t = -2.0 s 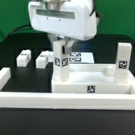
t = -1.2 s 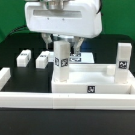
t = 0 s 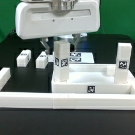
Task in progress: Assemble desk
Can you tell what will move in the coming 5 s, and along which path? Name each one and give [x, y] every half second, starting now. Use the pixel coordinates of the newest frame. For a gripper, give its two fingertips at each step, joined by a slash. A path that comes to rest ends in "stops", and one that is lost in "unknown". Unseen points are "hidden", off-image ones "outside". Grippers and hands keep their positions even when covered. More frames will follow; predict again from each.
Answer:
white desk leg: [62, 62] [61, 62] [61, 62] [61, 62] [61, 62] [61, 63] [61, 63] [61, 63] [60, 63] [59, 63] [59, 63]
gripper: [49, 54]/[71, 51] [55, 53]/[66, 52] [55, 53]/[66, 53] [54, 52]/[63, 54] [54, 52]/[61, 54] [52, 50]/[71, 55] [47, 52]/[73, 53] [46, 55]/[71, 52] [47, 56]/[69, 52] [52, 55]/[63, 54] [53, 55]/[63, 56]

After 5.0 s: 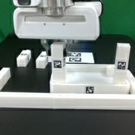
gripper: [53, 55]/[63, 56] [54, 55]/[61, 57] [49, 54]/[66, 59] [45, 56]/[70, 57] [45, 56]/[71, 55] [48, 57]/[71, 53] [51, 56]/[66, 54] [53, 56]/[64, 55] [55, 55]/[65, 56] [55, 54]/[66, 57] [50, 53]/[74, 56]

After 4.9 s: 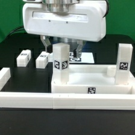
white desk leg: [61, 65] [61, 65] [61, 65] [60, 65] [60, 65] [60, 65] [58, 66] [56, 66] stops
white desk leg: [124, 65] [124, 65] [124, 65] [123, 65] [123, 65] [123, 66] [122, 68] [121, 69] stops
white desk top: [91, 79] [91, 79] [91, 79] [91, 79] [91, 79] [91, 80] [89, 81] [88, 81] stops
gripper: [51, 53]/[74, 56] [47, 54]/[73, 53] [49, 56]/[70, 51] [55, 55]/[64, 53] [54, 55]/[66, 54] [52, 53]/[63, 55] [47, 53]/[67, 56] [63, 35]/[85, 37] [71, 38]/[92, 41] [83, 40]/[100, 44] [84, 41]/[101, 44]

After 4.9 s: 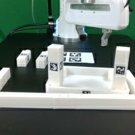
white desk leg: [56, 66] [56, 66] [56, 66] [56, 66] [56, 66] [56, 66] [56, 66] [58, 67] [60, 67] [66, 68] [74, 69]
white desk leg: [121, 69] [121, 69] [121, 69] [121, 69] [121, 69] [121, 69] [121, 69] [124, 68] [125, 67] [120, 62] [115, 57]
white desk top: [88, 82] [88, 82] [88, 82] [88, 82] [88, 82] [88, 82] [88, 82] [90, 82] [91, 81] [86, 78] [81, 75]
gripper: [84, 41]/[101, 44] [84, 42]/[95, 47] [89, 43]/[94, 48] [84, 55]/[85, 63] [81, 62]/[82, 70] [77, 69]/[77, 78] [78, 72]/[78, 75] [78, 73]/[78, 74] [76, 71]/[76, 72] [72, 71]/[73, 72] [58, 70]/[59, 71]

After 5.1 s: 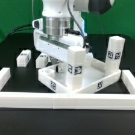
white desk leg: [76, 69] [90, 66] [107, 63] [108, 60] [110, 56] [110, 53] [106, 51] [102, 49] [96, 47] [105, 50] [114, 53]
white desk leg: [114, 56] [110, 51] [106, 47] [97, 46] [88, 44] [79, 43] [67, 44] [56, 45] [48, 47] [52, 49] [60, 52]
white desk top: [80, 75] [81, 73] [87, 72] [85, 71] [83, 70] [80, 69] [77, 69] [73, 69] [71, 70] [79, 73] [89, 77]
gripper: [57, 70]/[58, 71] [56, 70]/[58, 71] [62, 74]/[64, 74] [61, 74]/[63, 74] [67, 77]/[69, 77] [66, 77]/[68, 77] [71, 78]/[72, 77] [78, 80]/[78, 79] [78, 81]/[78, 80] [92, 84]/[92, 83] [103, 88]/[103, 87]

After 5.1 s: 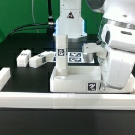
white desk leg: [116, 53] [116, 54] [115, 56] stops
white desk top: [91, 78] [91, 80] [90, 81] stops
gripper: [103, 89]/[103, 88] [105, 83]/[103, 78] [85, 64]/[83, 56] [74, 65]/[75, 57] [56, 62]/[72, 58] [51, 61]/[72, 59] [31, 59]/[56, 60] [32, 58]/[56, 61] [16, 56]/[37, 59] [9, 55]/[26, 59] [13, 53]/[29, 57]

